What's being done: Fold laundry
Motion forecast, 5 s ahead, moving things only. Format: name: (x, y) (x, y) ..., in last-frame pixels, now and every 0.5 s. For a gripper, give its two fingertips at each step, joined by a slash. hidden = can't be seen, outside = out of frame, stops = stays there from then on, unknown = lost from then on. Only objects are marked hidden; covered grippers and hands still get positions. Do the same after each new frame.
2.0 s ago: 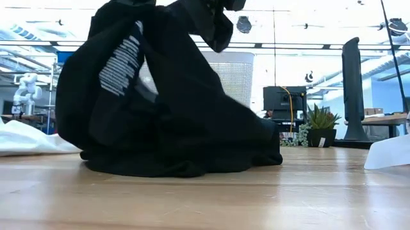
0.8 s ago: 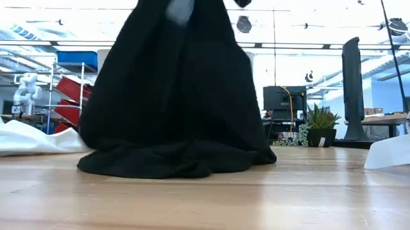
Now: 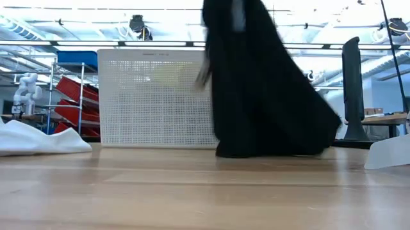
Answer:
black underwear: (261, 89) (203, 109) (208, 138) (229, 145) (231, 133) (234, 130) (240, 137) (243, 141) (243, 141) (247, 142) (260, 145)
robot's left gripper: outside outside outside outside outside outside outside outside (229, 29)/(227, 15) (258, 127)/(268, 139) (256, 178)/(260, 203)
robot's right gripper: outside outside (213, 83)/(213, 83) (219, 101)/(223, 107) (247, 51)/(250, 63) (248, 47)/(255, 63) (252, 49)/(258, 66) (257, 22)/(262, 44) (269, 29)/(271, 48) (266, 25)/(269, 46) (264, 23)/(267, 44)

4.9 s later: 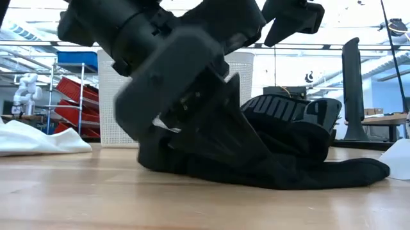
black underwear: (259, 146) (263, 144) (227, 132) (115, 72) (127, 22) (140, 50) (149, 80) hidden hidden hidden hidden
robot's left gripper: (256, 179)/(262, 204) (256, 187)/(257, 202) (231, 149)/(231, 151) (152, 15)/(150, 15) outside (166, 3)/(167, 3) (162, 86)/(162, 87) (155, 86)/(156, 90) (155, 29)/(158, 29) outside outside
robot's right gripper: (264, 23)/(267, 44) (263, 23)/(266, 44) (267, 24)/(269, 45) (260, 25)/(264, 45) (251, 26)/(256, 43) (244, 32)/(248, 44) (239, 46)/(242, 50) (236, 49)/(240, 53) (236, 48)/(241, 53) (236, 44)/(243, 51) (293, 13)/(293, 43)

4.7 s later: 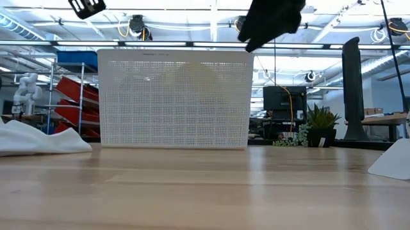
white leaf-print garment: hidden hidden hidden hidden (391, 131) (298, 79) (230, 57) (269, 106) (259, 123) (250, 141) (247, 135)
pale pink cloth: (401, 160) (401, 161) (401, 161) (400, 161) (391, 160) hidden (324, 160) stops
robot's right gripper: (241, 40)/(247, 50) (311, 1)/(308, 35) outside/(402, 93) outside outside outside outside outside outside (284, 73)/(283, 78) (272, 89)/(271, 90)

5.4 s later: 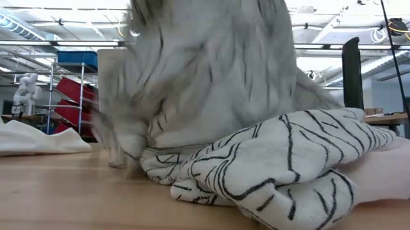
white leaf-print garment: (234, 112) (189, 105) (235, 106) (278, 109) (275, 109) (275, 109) (275, 109) (275, 108) (269, 105) (251, 105) (197, 107)
robot's left gripper: outside outside outside (139, 13)/outside (169, 54)/(148, 39) (176, 45)/(158, 27) (189, 33)/(174, 15) (186, 29)/(178, 22) outside outside outside

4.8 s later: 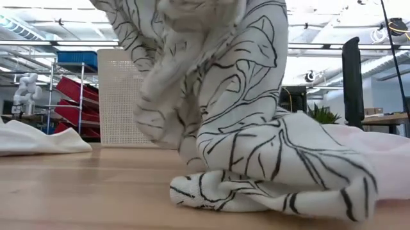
white leaf-print garment: (234, 105) (141, 109) (113, 104) (102, 102) (102, 102) (102, 102) (102, 102) (102, 100) (149, 101) (207, 104) (200, 94)
pale pink cloth: (324, 164) (324, 164) (324, 164) (324, 164) (324, 164) (324, 164) (324, 164) (324, 164) hidden hidden (300, 154)

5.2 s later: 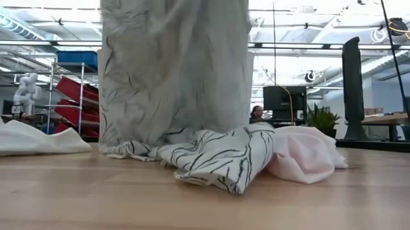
white leaf-print garment: (179, 86) (192, 99) (182, 119) (170, 127) (169, 128) (169, 128) (171, 126) (176, 120) (174, 93) (227, 99) (278, 131)
pale pink cloth: (300, 154) (300, 154) (300, 154) (300, 154) (300, 154) (300, 154) (300, 154) (300, 154) (302, 155) (327, 157) hidden
robot's left gripper: outside outside outside (158, 9)/(158, 9) (159, 11)/(159, 11) (159, 11)/(159, 11) (159, 10)/(159, 10) (156, 14)/(156, 14) (155, 14)/(155, 14) outside (135, 36)/(128, 26)
robot's right gripper: outside outside (254, 51)/(254, 51) (269, 85)/(276, 93) (215, 76)/(226, 89) (207, 100)/(218, 106) (214, 128)/(225, 130) (199, 59)/(199, 59) outside outside outside

